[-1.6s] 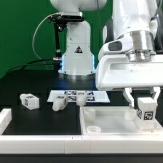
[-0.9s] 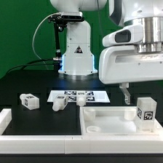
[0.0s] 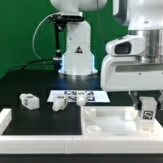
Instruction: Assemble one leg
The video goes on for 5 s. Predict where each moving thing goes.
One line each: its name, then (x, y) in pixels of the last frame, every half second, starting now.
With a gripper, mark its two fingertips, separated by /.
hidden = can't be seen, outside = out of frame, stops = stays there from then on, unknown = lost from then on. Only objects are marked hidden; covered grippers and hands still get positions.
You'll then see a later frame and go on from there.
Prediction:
gripper: (141, 109)/(155, 109) (140, 109)/(152, 112) (143, 109)/(152, 113) (136, 109)/outside (133, 112)/(162, 110) (139, 111)/(156, 111) (140, 110)/(153, 113) (140, 110)/(148, 114) (134, 108)/(162, 112) (133, 111)/(162, 110) (139, 112)/(158, 111)

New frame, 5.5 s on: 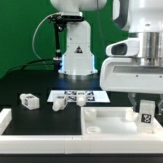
gripper: (140, 112)/(154, 113) (140, 111)/(149, 114) (137, 110)/(151, 115) (129, 111)/(159, 113) (132, 114)/(161, 112) (140, 113)/(154, 113) (141, 112)/(153, 115) (143, 112)/(151, 115) (148, 112)/(151, 116) (140, 111)/(162, 116) (136, 111)/outside

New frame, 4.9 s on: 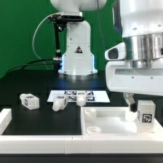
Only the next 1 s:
white table leg with marker tags: (146, 118) (144, 118) (142, 117)
gripper: (136, 112)/outside (140, 112)/(159, 113) (135, 113)/(150, 114)

